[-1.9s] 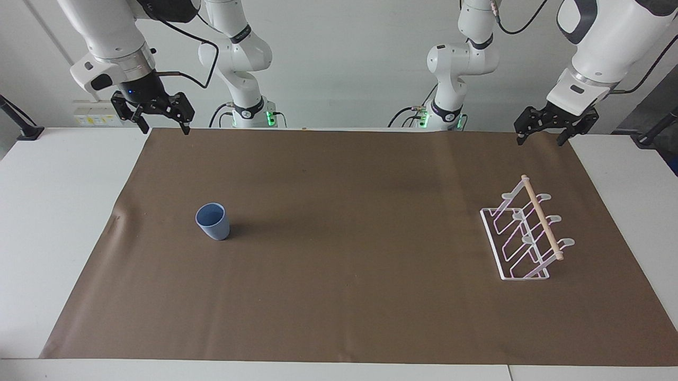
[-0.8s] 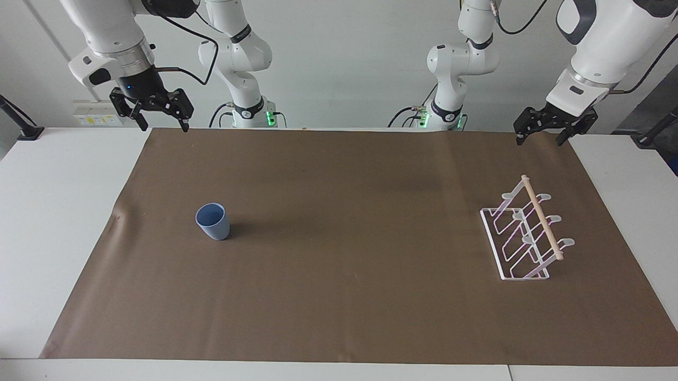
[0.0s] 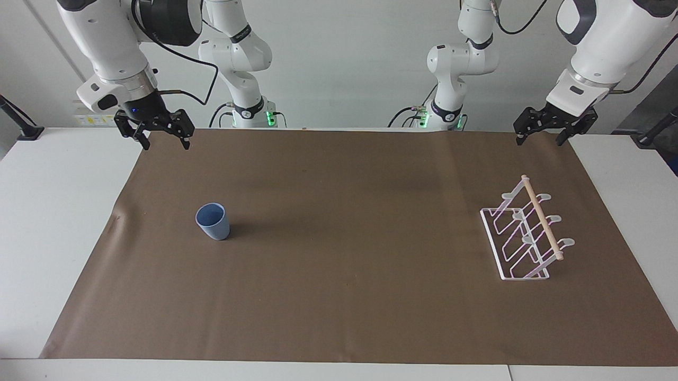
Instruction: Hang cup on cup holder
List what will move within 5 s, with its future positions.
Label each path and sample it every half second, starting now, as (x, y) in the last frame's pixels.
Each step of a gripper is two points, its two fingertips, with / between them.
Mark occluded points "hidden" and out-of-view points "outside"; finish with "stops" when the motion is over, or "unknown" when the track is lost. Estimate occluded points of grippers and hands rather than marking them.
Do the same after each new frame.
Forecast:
blue cup: (213, 221) (213, 221) (213, 221) (213, 221) (213, 221) (214, 222) (214, 220) (237, 214) (266, 195) (293, 178) (313, 163)
robot's left gripper: (521, 142)/(559, 142) (521, 142)/(559, 142) (517, 138)/(554, 139) (505, 136)/(541, 138) (505, 137)/(540, 137) (504, 139)/(538, 139) (502, 138)/(537, 138) (498, 137)/(531, 138) (478, 136)/(505, 138) (455, 159)/(469, 151) (436, 184)/(437, 165)
robot's right gripper: (149, 148)/(186, 147) (162, 186)/(196, 185) (173, 213)/(205, 211) (181, 218)/(212, 215) (186, 225)/(208, 222) (198, 225)/(201, 225) (199, 222)/(200, 222) (221, 216)/(222, 216) (250, 199)/(251, 199) (276, 184)/(277, 183) (300, 167)/(300, 167)

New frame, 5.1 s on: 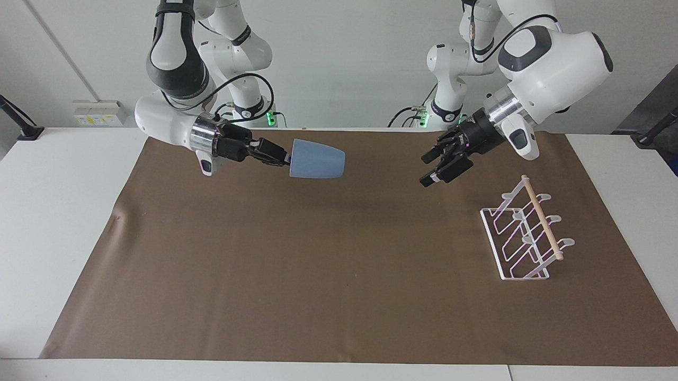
blue cup: (317, 160) (348, 149) (352, 147) (362, 143) (364, 141) (372, 140) stops
robot's left gripper: (423, 183)/(424, 162) (410, 184)/(406, 158) (412, 182)/(405, 155) (407, 174)/(401, 148) (391, 169)/(387, 142) (382, 159)/(379, 132) (386, 162)/(383, 138) (386, 160)/(382, 137) stops
robot's right gripper: (304, 164)/(304, 164) (336, 154)/(336, 153) (338, 152)/(338, 151) (348, 148)/(348, 147) (351, 145)/(351, 145) stops

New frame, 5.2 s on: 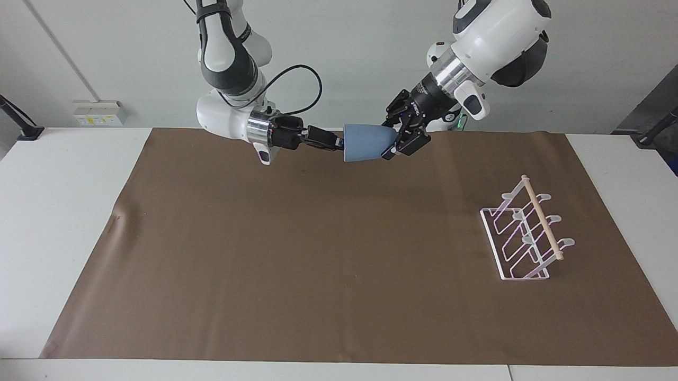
blue cup: (371, 143) (374, 146) (393, 159) (428, 175) (466, 187) (505, 206) (525, 231) (537, 239) (531, 241) (522, 246) (515, 250)
robot's left gripper: (385, 157)/(380, 136) (386, 157)/(380, 137) (409, 171)/(402, 152) (444, 187)/(442, 170) (478, 195)/(489, 182) (509, 214)/(527, 207) (528, 240)/(551, 233) (539, 244)/(563, 237) (531, 248)/(554, 241) (527, 248)/(554, 240) (525, 242)/(558, 233)
robot's right gripper: (354, 148)/(354, 146) (348, 151)/(347, 144) (325, 162)/(332, 151) (277, 182)/(300, 172) (229, 191)/(261, 187) (189, 179)/(224, 178) (159, 150)/(196, 152) (156, 145)/(192, 147) (147, 143)/(183, 146) (143, 141)/(179, 144) (142, 140)/(178, 143)

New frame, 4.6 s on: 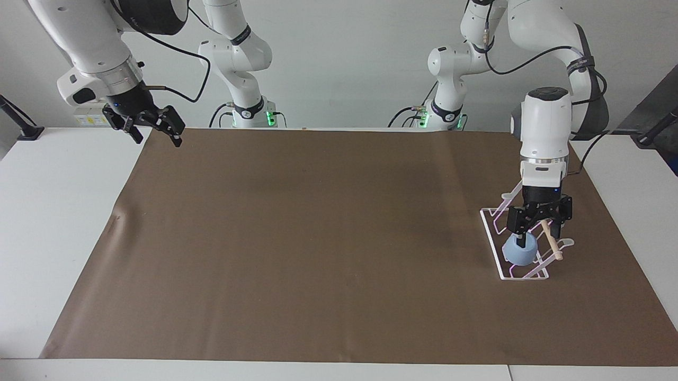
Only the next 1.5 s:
robot's left gripper: (525, 247)/(556, 238) (525, 237)/(559, 228) (505, 207)/(541, 201) (511, 167)/(551, 169)
robot's right gripper: (142, 141)/(178, 144) (143, 140)/(179, 142) (152, 141)/(189, 143) (155, 142)/(192, 143)

